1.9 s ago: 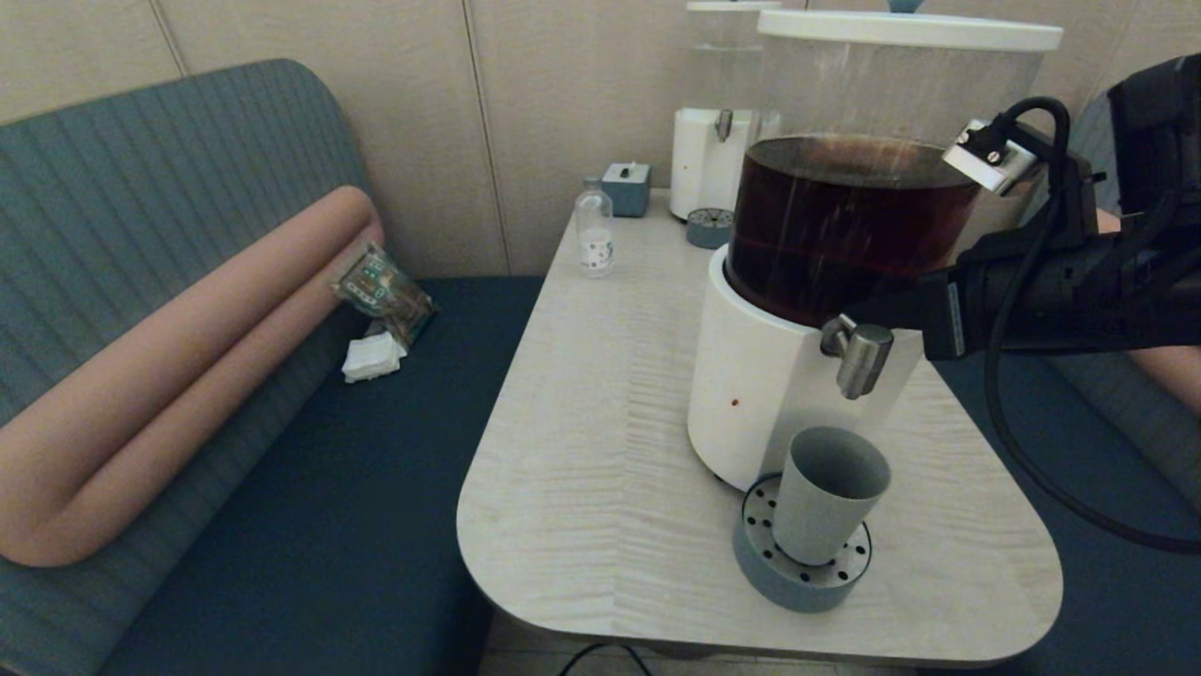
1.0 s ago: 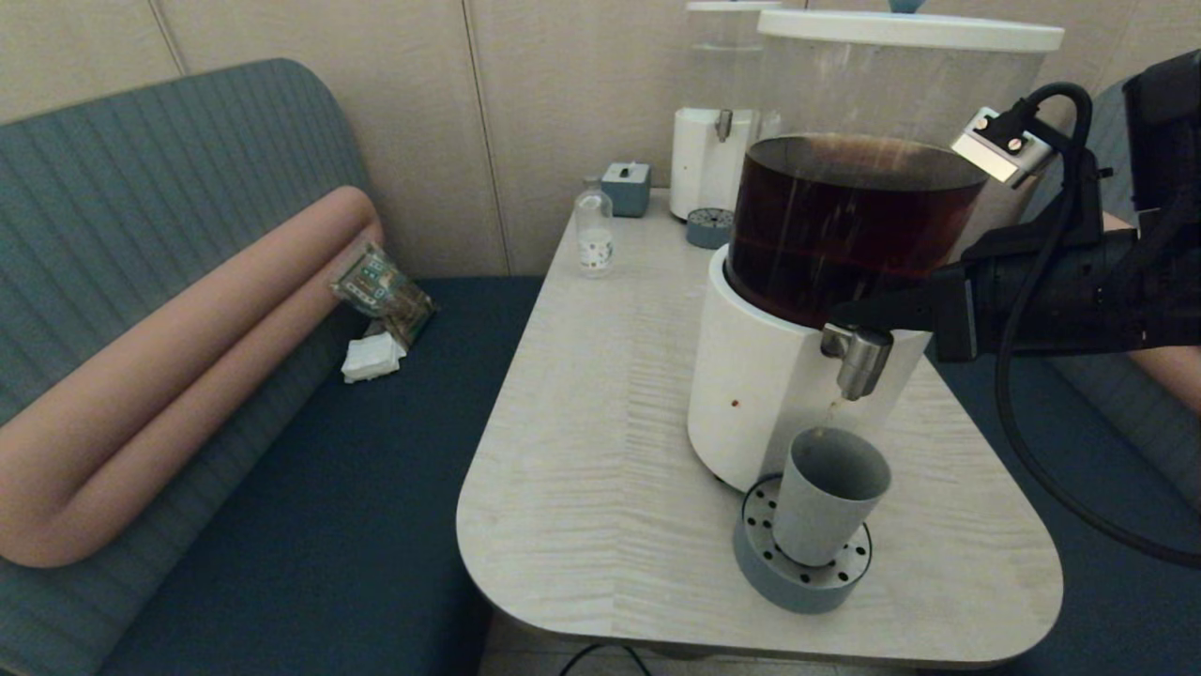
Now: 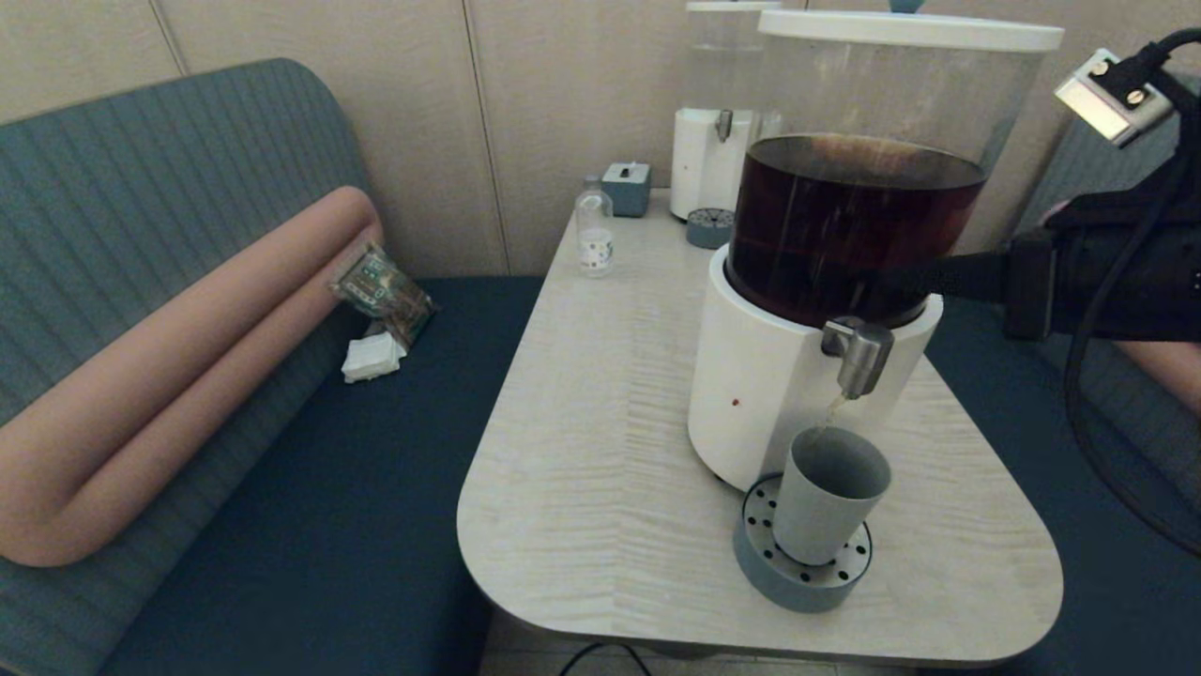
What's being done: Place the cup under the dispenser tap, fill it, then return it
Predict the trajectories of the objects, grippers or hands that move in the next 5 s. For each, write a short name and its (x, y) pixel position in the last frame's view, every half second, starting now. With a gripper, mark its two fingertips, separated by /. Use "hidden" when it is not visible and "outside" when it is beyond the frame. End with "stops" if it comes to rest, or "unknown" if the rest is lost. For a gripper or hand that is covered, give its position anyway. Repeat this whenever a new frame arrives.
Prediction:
robot's right gripper: (897, 275)/(898, 274) (997, 282)/(999, 281) (1174, 340)/(1176, 339) outside outside outside outside outside stops

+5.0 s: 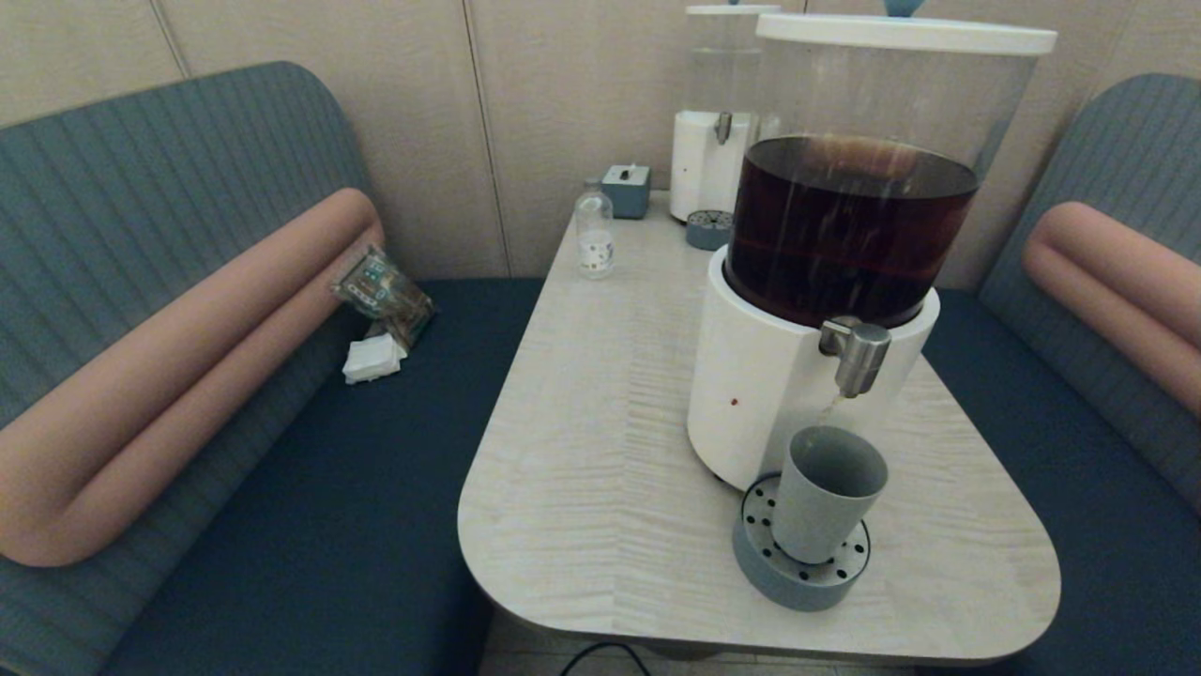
robot's left gripper: outside outside (311, 323)/(312, 323) (474, 407)/(476, 408) (578, 413)/(580, 415) (668, 374)/(669, 376) (743, 358)/(745, 360) (807, 373)/(809, 375) (819, 360)/(821, 362) (818, 338)/(819, 339) (821, 330)/(823, 332)

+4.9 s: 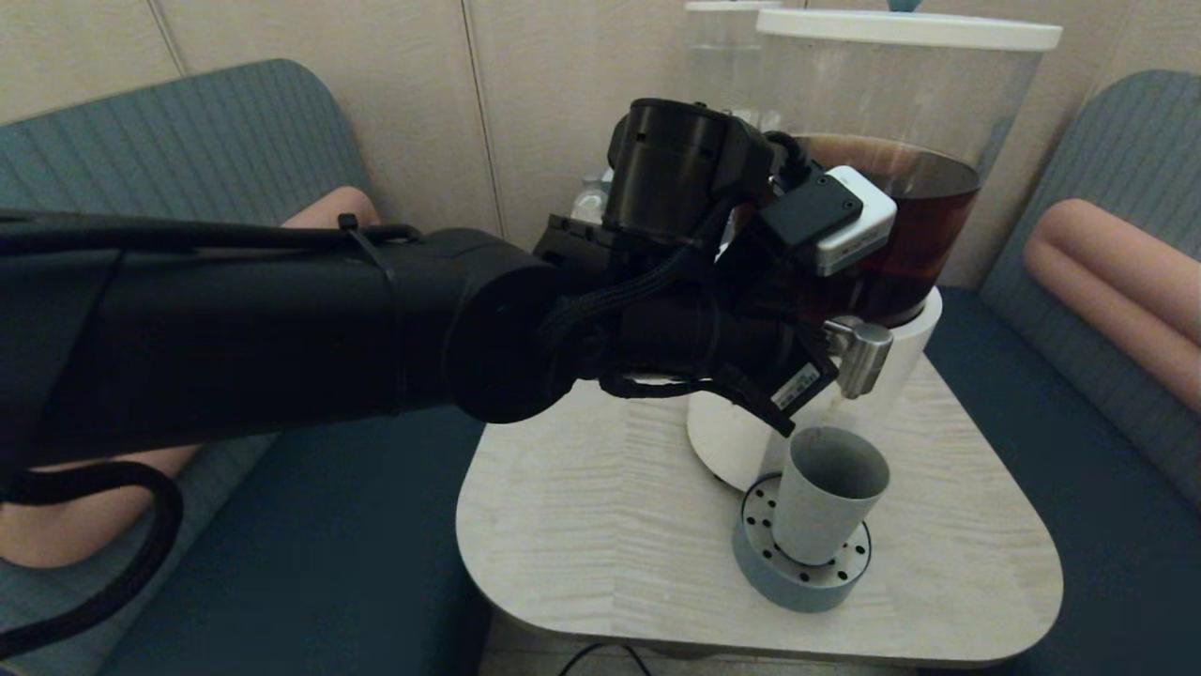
robot's left gripper: (820, 330)/(822, 332) (827, 320)/(828, 322) (834, 311)/(836, 313) (852, 286)/(854, 288) (849, 296)/(851, 297) (799, 323)/(800, 324) (613, 345)/(615, 347) (445, 395)/(446, 396) (478, 420)/(498, 450) (528, 454)/(542, 534) (650, 415)/(675, 504)

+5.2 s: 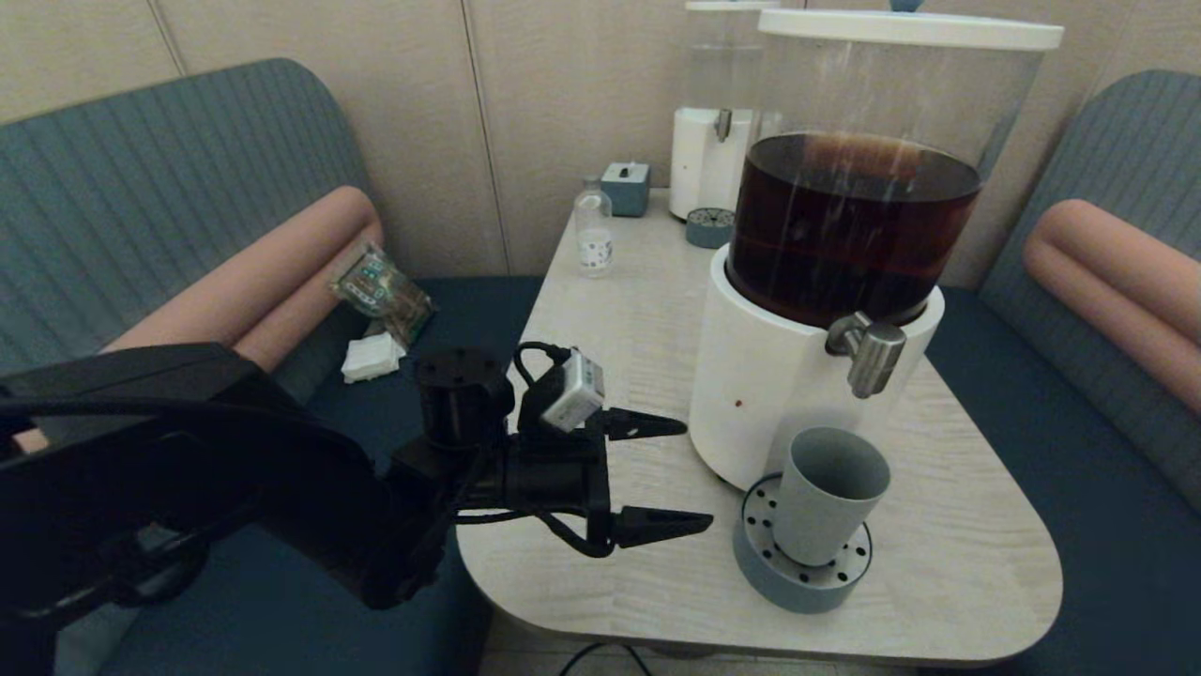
grey cup: (828, 494) (828, 494) (828, 494) (828, 494) (828, 494) (828, 494) (828, 494) (830, 492) (829, 497) (767, 484) (600, 381)
robot's left gripper: (682, 422)/(708, 510) (718, 438)/(746, 527) (752, 446)/(786, 536) (764, 447)/(801, 537) (785, 452)/(826, 542) (813, 453)/(858, 547) (826, 452)/(875, 546) (839, 460)/(877, 526) (842, 466)/(877, 525) (785, 467)/(823, 523) (615, 355)/(648, 387)

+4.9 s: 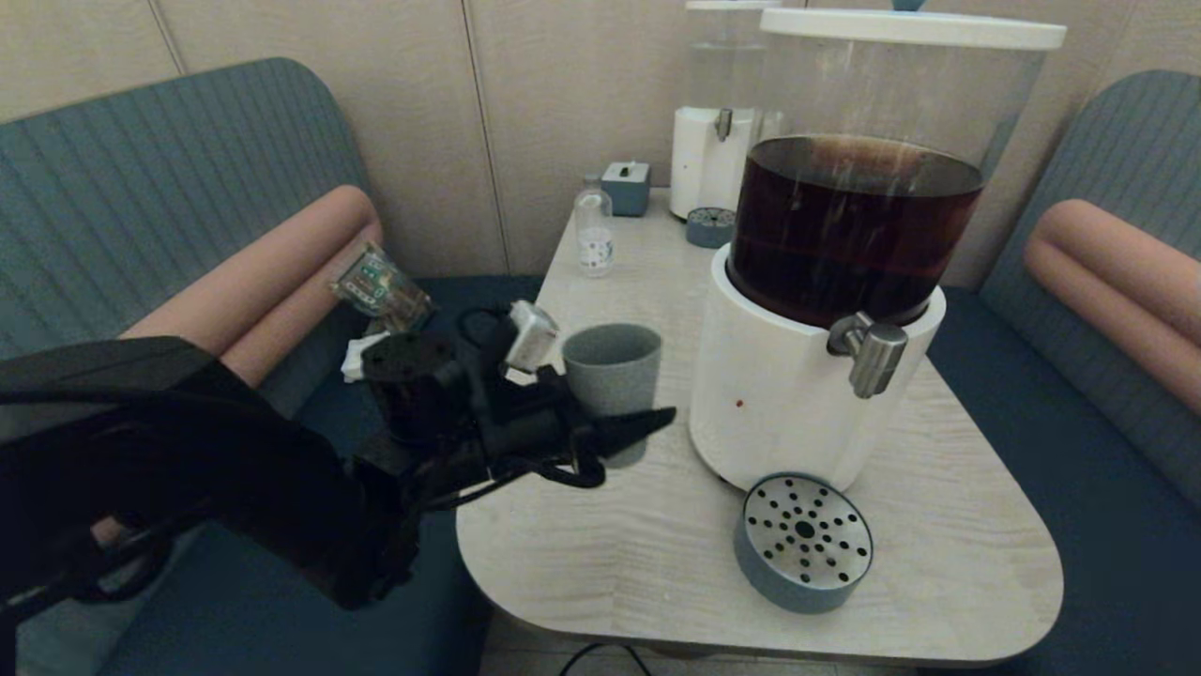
grey cup: (612, 392) (543, 327) (555, 343) (558, 365) (558, 371) (559, 377) stops
robot's left gripper: (637, 370)/(671, 405) (563, 300)/(594, 323) (569, 325)/(598, 344) (570, 347)/(598, 365) (571, 356)/(599, 375) (568, 357)/(603, 381) (565, 359)/(605, 386) (553, 368)/(596, 396) (521, 370)/(568, 395) (503, 381)/(552, 406) (475, 409)/(510, 428)

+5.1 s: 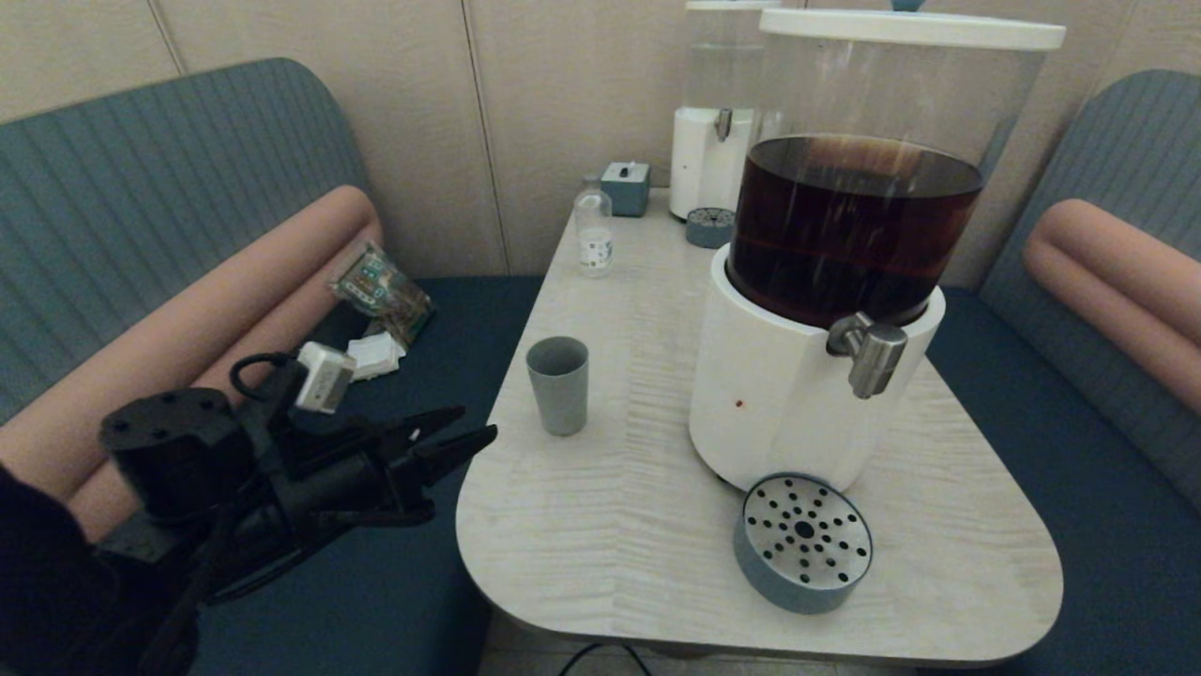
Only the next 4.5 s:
robot's left gripper: (460, 406)/(489, 423) (280, 375)/(282, 376) outside outside outside outside stops

